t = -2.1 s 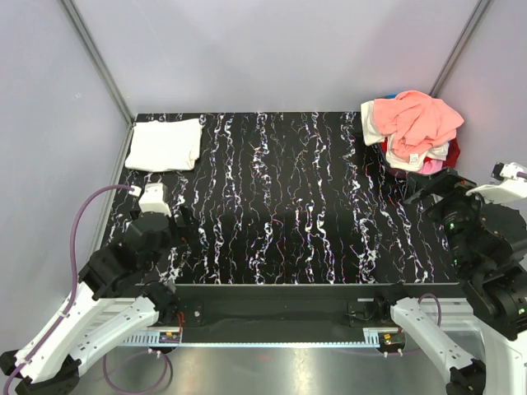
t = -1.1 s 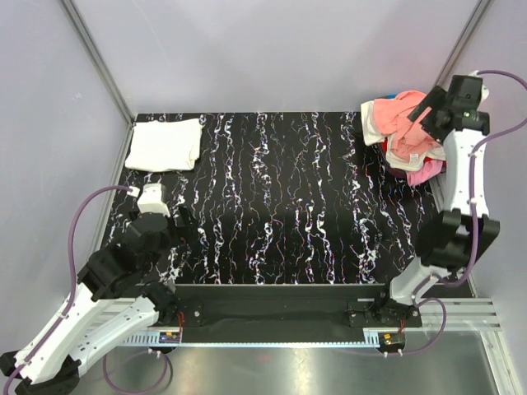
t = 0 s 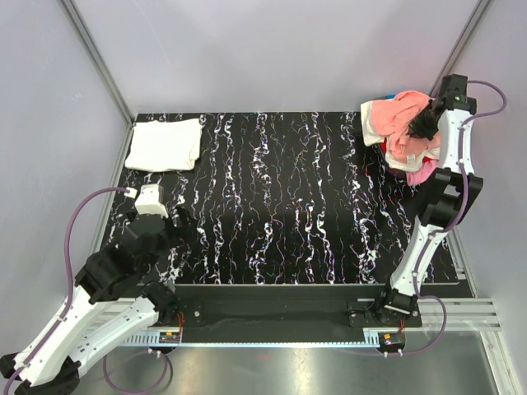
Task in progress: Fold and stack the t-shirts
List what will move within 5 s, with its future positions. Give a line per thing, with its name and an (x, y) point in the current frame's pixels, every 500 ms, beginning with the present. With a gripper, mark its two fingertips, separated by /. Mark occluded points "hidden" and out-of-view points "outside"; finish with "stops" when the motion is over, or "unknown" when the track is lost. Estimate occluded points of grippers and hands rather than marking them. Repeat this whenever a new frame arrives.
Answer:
salmon pink t-shirt: (414, 123) (340, 125) (281, 258) (280, 260) (280, 260) (280, 260) (279, 260) (276, 259) (275, 247) (283, 245) (284, 242)
robot's left gripper: (164, 223)/(195, 220) (164, 223)/(195, 220) (163, 223)/(195, 220) (164, 223)/(196, 220) (165, 223)/(196, 220) (165, 223)/(196, 220) (164, 223)/(196, 220) (164, 223)/(195, 220) (185, 227)/(215, 227) (208, 252)/(233, 251) (231, 243)/(231, 243)
robot's right gripper: (408, 134)/(408, 134) (394, 91)/(394, 91) (371, 188)/(398, 203) (341, 241)/(360, 254) (338, 269)/(352, 278) (331, 277)/(345, 284) (334, 278)/(334, 278) (329, 265)/(329, 265) (342, 204)/(342, 204) (345, 226)/(345, 226) (346, 227)/(346, 227)

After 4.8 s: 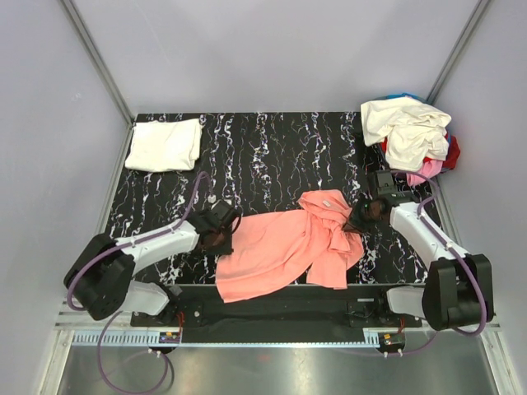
salmon pink t-shirt: (284, 245) (284, 236) (280, 222) stops
robot's left gripper: (224, 252)/(229, 252) (221, 220)/(221, 220) (213, 196)/(228, 196) (195, 229)/(218, 225) (204, 260)/(221, 255) (219, 259)/(219, 259) (222, 257)/(222, 257) stops
robot's right gripper: (344, 229)/(344, 229) (349, 220)/(349, 220) (341, 204)/(354, 213) (347, 201)/(364, 212) (347, 216)/(362, 226) (347, 216)/(361, 225) (352, 225)/(362, 232) (355, 222)/(362, 227) (358, 219)/(360, 221) (355, 221)/(357, 222) (350, 222)/(350, 222)

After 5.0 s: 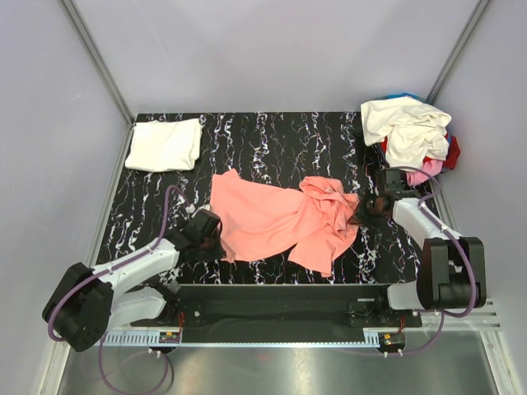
salmon pink t-shirt: (280, 221) (305, 215) (292, 220) (308, 253) (299, 270) (290, 215) (290, 183) (290, 186) (294, 199) (295, 206) (295, 207)
robot's left gripper: (224, 255)/(224, 255) (215, 217)/(215, 217) (164, 179)/(164, 179) (73, 212)/(73, 212) (88, 137)/(88, 137) (187, 184)/(202, 181) (180, 181)/(207, 174) (203, 237)/(227, 230) (211, 224)/(234, 217) (199, 224)/(223, 218) (219, 209)/(242, 206)
robot's right gripper: (350, 221)/(350, 221) (369, 162)/(369, 162) (437, 145)/(437, 145) outside outside (343, 141)/(365, 150) (343, 139)/(367, 150) (326, 182)/(347, 193) (322, 216)/(339, 230) (324, 226)/(342, 242) (323, 171)/(331, 177)

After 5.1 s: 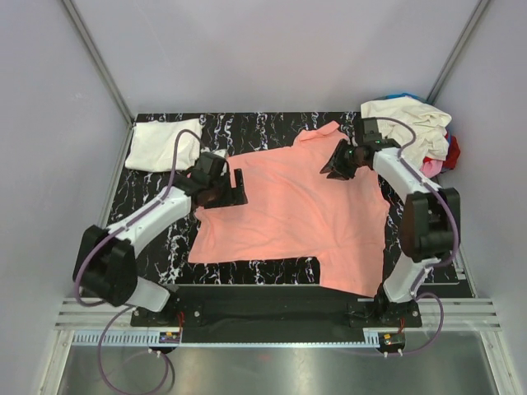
salmon pink t-shirt: (295, 207) (295, 208) (296, 233) stops
robot's left gripper: (223, 204)/(246, 201) (231, 214)/(251, 211) (216, 237)/(237, 234) (208, 251)/(227, 247) (216, 244)/(233, 240) (219, 243)/(235, 238) (219, 242)/(235, 238) (220, 242)/(235, 238) (220, 242)/(235, 238) (220, 242)/(235, 238) (209, 244)/(224, 238)
robot's right gripper: (322, 172)/(328, 176) (319, 201)/(322, 203) (329, 239)/(339, 247) (332, 181)/(346, 190) (330, 169)/(344, 177) (332, 169)/(346, 177) (331, 171)/(343, 178) (326, 173)/(334, 178) (327, 167)/(327, 167) (317, 158)/(319, 158) (314, 137)/(327, 144)

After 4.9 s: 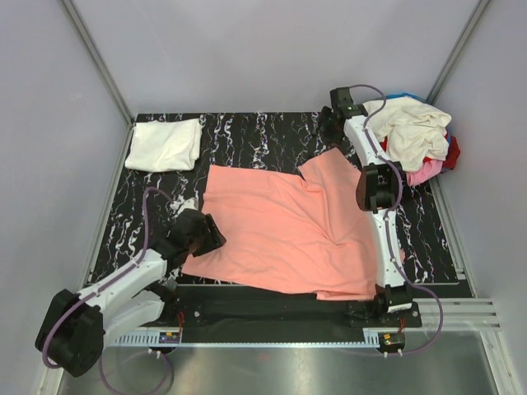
salmon pink t-shirt: (296, 230) (296, 230) (296, 230) (294, 223) (291, 209) (292, 204) stops
robot's left gripper: (210, 245)/(224, 239) (207, 212)/(229, 205) (230, 187)/(250, 184) (220, 185)/(238, 180) (211, 173)/(227, 167) (206, 174)/(223, 167) (196, 161)/(217, 153) (183, 259)/(201, 248) (187, 269)/(205, 254) (182, 267)/(198, 253) (191, 258)/(192, 258)
robot's right gripper: (314, 137)/(327, 143) (333, 148)/(349, 155) (331, 189)/(348, 195) (330, 179)/(346, 184) (326, 160)/(341, 165) (320, 148)/(335, 154) (330, 134)/(347, 143) (322, 201)/(341, 210) (323, 213)/(342, 222) (324, 217)/(343, 226) (338, 224)/(359, 236)

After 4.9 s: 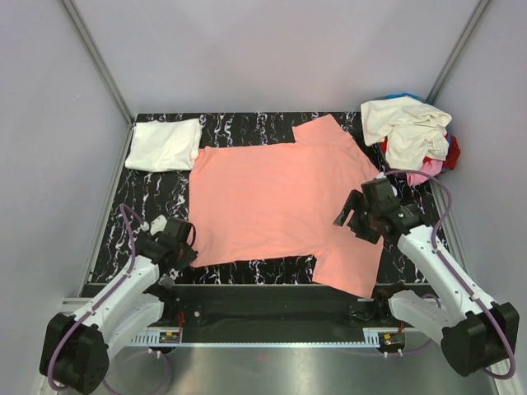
robot's left gripper: (190, 259)/(192, 257) (196, 253)/(196, 253) (198, 252)/(198, 252) stops
robot's right gripper: (335, 222)/(356, 234) (343, 259)/(361, 273) (335, 274)/(350, 283) (341, 274)/(343, 275) (330, 273)/(344, 280) (322, 278)/(337, 284) (304, 244)/(320, 249) (329, 254)/(345, 260) (332, 275)/(347, 280) (335, 278)/(335, 278) (343, 261)/(343, 261)

